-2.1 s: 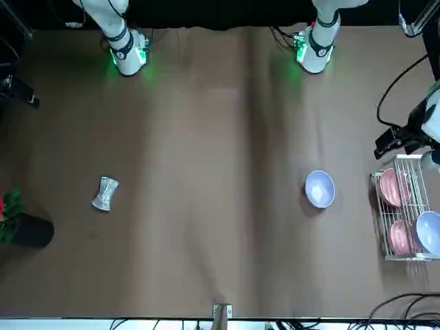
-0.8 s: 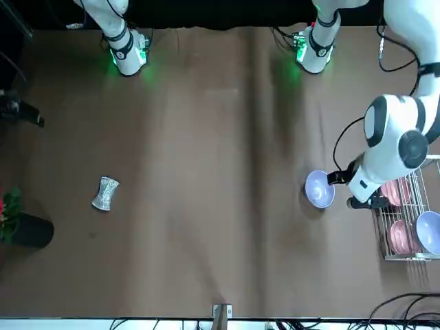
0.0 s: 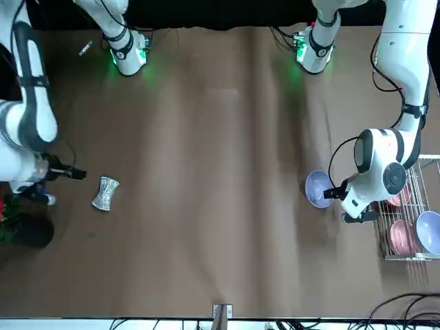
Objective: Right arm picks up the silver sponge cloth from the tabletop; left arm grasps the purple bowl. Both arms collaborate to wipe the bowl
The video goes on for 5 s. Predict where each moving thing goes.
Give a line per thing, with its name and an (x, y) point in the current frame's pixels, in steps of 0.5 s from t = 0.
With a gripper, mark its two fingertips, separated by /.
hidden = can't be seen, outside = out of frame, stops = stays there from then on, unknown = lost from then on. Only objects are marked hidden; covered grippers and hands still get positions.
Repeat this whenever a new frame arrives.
silver sponge cloth: (105, 194) (105, 194) (105, 194) (105, 194) (105, 193) (105, 192) (110, 191) (121, 190) (138, 188) (158, 185) (182, 182)
purple bowl: (320, 189) (320, 189) (319, 189) (319, 193) (301, 189) (270, 177) (235, 165) (220, 165) (216, 166) stops
left gripper: (86, 173)/(83, 179) (101, 182)/(97, 188) (109, 188)/(106, 195) (111, 190)/(109, 196) (110, 190)/(107, 196) (109, 190)/(106, 195) (113, 188)/(110, 194) (123, 188)/(120, 195) (141, 186)/(137, 193) (162, 183)/(158, 189) (185, 180)/(182, 186)
right gripper: (324, 198)/(324, 192) (324, 197)/(324, 191) (325, 195)/(325, 190) (328, 195)/(327, 190) (310, 188)/(309, 183) (278, 176)/(278, 171) (241, 164)/(241, 159) (225, 163)/(225, 158) (221, 164)/(221, 159) stops

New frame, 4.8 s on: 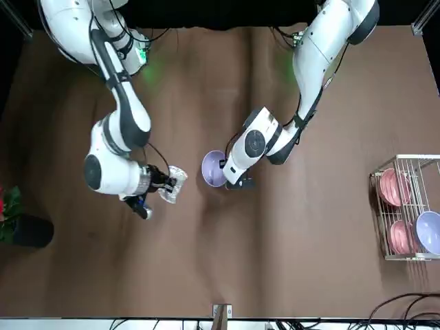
silver sponge cloth: (173, 184) (196, 179) (208, 174) (214, 171) (215, 171) (215, 171) (215, 172) (215, 172) (215, 171) (215, 171) (213, 177)
left gripper: (176, 181)/(173, 188) (199, 177)/(196, 183) (210, 171)/(208, 177) (215, 168)/(213, 173) (216, 168)/(214, 174) (217, 169)/(215, 175) (218, 171)/(216, 176) (217, 171)/(215, 176) (216, 169)/(215, 174) (217, 170)/(215, 175) (214, 177)/(212, 182)

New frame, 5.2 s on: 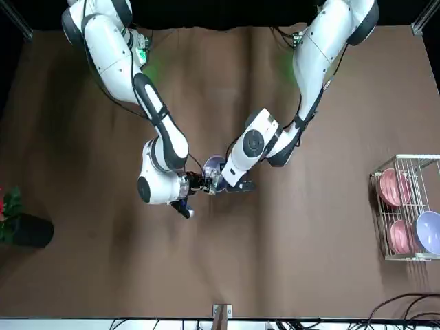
silver sponge cloth: (212, 180) (196, 180) (154, 176) (114, 174) (107, 171) stops
purple bowl: (217, 173) (217, 173) (225, 174) (254, 180) (305, 188) (310, 189) (316, 189) (321, 190) stops
left gripper: (212, 181)/(210, 186) (198, 178)/(196, 184) (155, 175)/(153, 181) (116, 172)/(114, 178) (108, 168)/(106, 175) (88, 159)/(85, 165) (67, 150)/(65, 156) (48, 140)/(46, 147) (46, 121)/(44, 128) (49, 125)/(47, 132) (53, 133)/(51, 140)
right gripper: (221, 169)/(221, 164) (221, 169)/(221, 164) (230, 171)/(230, 167) (261, 179)/(261, 174) (315, 190)/(315, 186) (320, 193)/(320, 188) (325, 195)/(325, 189) (331, 197)/(331, 191) (353, 197)/(351, 186) (356, 186)/(354, 176) (356, 174)/(354, 165)

